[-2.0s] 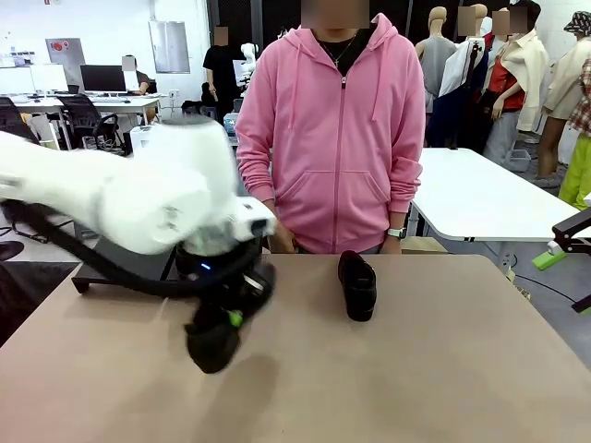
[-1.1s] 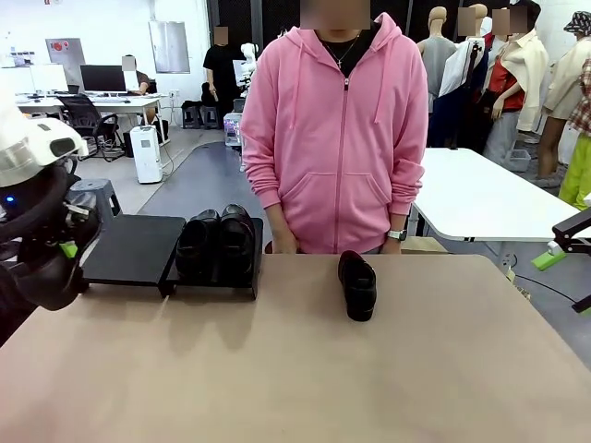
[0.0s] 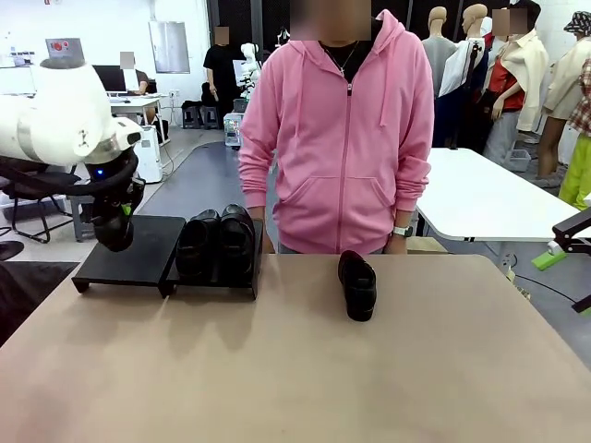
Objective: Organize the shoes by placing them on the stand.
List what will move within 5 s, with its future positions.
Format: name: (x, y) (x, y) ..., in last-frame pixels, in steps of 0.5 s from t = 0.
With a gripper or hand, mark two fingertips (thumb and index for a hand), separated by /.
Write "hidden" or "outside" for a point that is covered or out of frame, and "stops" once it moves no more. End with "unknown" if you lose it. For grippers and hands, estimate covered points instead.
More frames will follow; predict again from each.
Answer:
black leather shoe: (118, 215) (107, 226) (110, 231) (112, 235) stops
robot's left gripper: (127, 212)/(126, 212) (116, 220)/(114, 220) (118, 230)/(117, 230) (121, 221)/(104, 217) (130, 201)/(91, 196) (130, 201)/(90, 196) (139, 209)/(98, 207) (157, 251)/(123, 254) (106, 249)/(70, 282) (112, 232)/(84, 270) (108, 234)/(79, 272)

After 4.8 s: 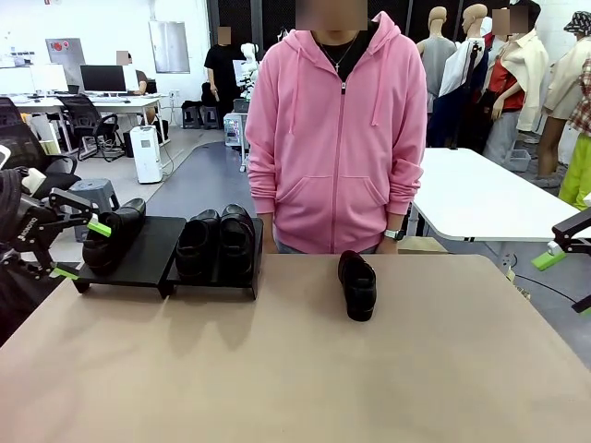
black leather shoe: (357, 285) (357, 285) (357, 285) (357, 285) (357, 285) (357, 285) (357, 285) (357, 285) (358, 284) (367, 279) (393, 280)
robot's right gripper: (575, 311)/(536, 268) (575, 311)/(536, 268) (571, 310)/(531, 269) (393, 266)/(350, 262) (374, 260)/(333, 260) (362, 264)/(324, 268) (355, 279)/(319, 280) (352, 285)/(321, 285) (347, 288)/(333, 288) (349, 281)/(348, 281) (372, 272)/(370, 272)

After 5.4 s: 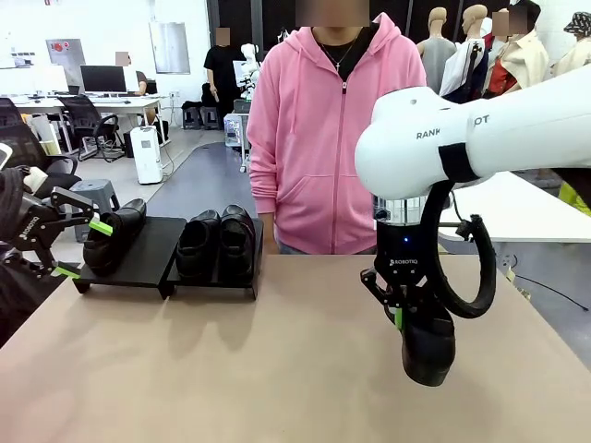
black leather shoe: (424, 331) (376, 338) (337, 347) (298, 356) (259, 365) stops
robot's right gripper: (400, 325)/(397, 325) (379, 332)/(377, 332) (247, 340)/(245, 340) (243, 349)/(241, 349) (250, 356)/(232, 353) (295, 322)/(254, 314) (435, 290)/(397, 269) (510, 318)/(479, 291) (505, 319)/(474, 292) stops

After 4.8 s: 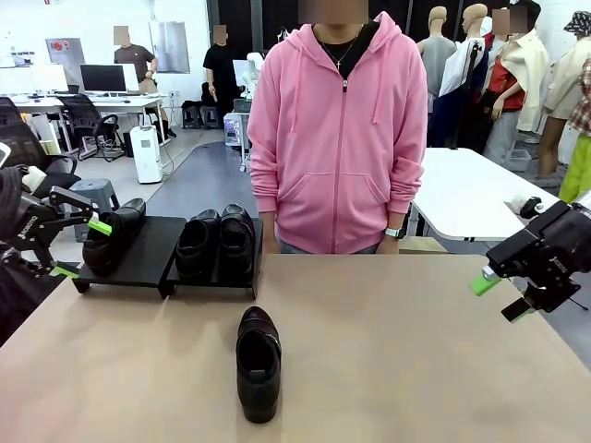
black leather shoe: (259, 365) (259, 365) (259, 365) (259, 365) (259, 365) (259, 365) (259, 365) (259, 365) (257, 346) (256, 321) (155, 277)
robot's left gripper: (108, 233)/(79, 271) (139, 284)/(94, 313) (237, 379)/(179, 387) (242, 374)/(185, 381) (270, 327)/(223, 330) (263, 354)/(217, 355) (256, 361)/(211, 362) (247, 366)/(224, 367) (246, 365)/(244, 365) (248, 339)/(246, 339) (160, 277)/(159, 277)

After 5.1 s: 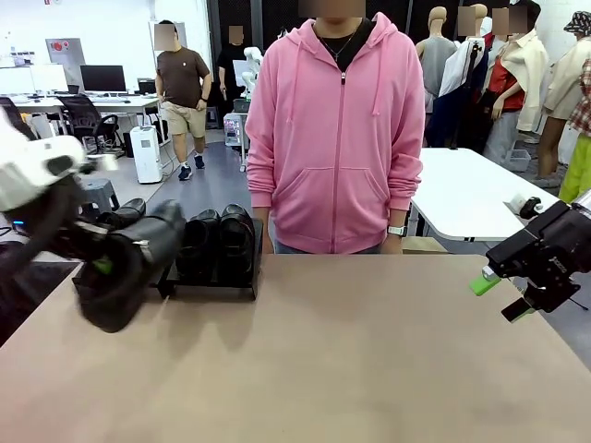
black leather shoe: (129, 268) (97, 268) (120, 251) (143, 231) (158, 207) (153, 216) (150, 231) stops
hand on the right: (380, 256)/(386, 267) (380, 256)/(386, 267) (381, 256)/(387, 267) (381, 256)/(388, 267) (381, 256)/(388, 267) (380, 256)/(387, 267) (380, 255)/(387, 266) (380, 255)/(386, 266) (375, 254)/(382, 265) (369, 255)/(376, 265) (364, 254)/(371, 264)
robot's left gripper: (133, 272)/(132, 272) (67, 270)/(65, 270) (81, 274)/(79, 274) (123, 234)/(121, 234) (144, 206)/(143, 206) (141, 215)/(139, 215) (138, 228)/(132, 228) (146, 220)/(124, 219) (142, 214)/(111, 211) (71, 266)/(52, 275) (68, 263)/(54, 289)

